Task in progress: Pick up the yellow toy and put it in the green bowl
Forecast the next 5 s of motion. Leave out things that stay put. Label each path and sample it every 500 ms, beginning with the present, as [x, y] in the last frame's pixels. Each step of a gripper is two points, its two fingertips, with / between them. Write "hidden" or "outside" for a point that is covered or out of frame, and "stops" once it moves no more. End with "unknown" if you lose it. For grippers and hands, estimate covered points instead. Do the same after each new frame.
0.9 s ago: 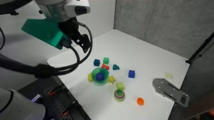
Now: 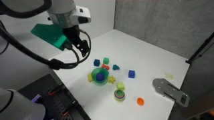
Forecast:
yellow toy figure: [90, 77] [90, 77] [90, 77] [90, 77] [90, 77] [90, 77] [90, 77] [90, 77] hidden hidden [92, 71]
gripper: [84, 57]/[71, 49] [86, 63]/[76, 57] [86, 70]/[78, 63] [83, 76]/[77, 68] [83, 76]/[77, 69] [86, 77]/[80, 71] [89, 79]/[83, 72] [91, 81]/[85, 75] [93, 82]/[86, 77] [92, 81]/[88, 77] [89, 76]/[85, 74]

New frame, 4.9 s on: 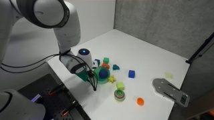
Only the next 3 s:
yellow toy figure: [92, 73] [91, 67] [96, 64] [103, 70] [106, 74] stops
gripper: [90, 78]/[87, 76] [88, 72]/[84, 70] [94, 68]/[91, 66] [102, 72]/[98, 68] [101, 74]/[95, 68] [97, 71]/[91, 64] [92, 64]/[86, 58]

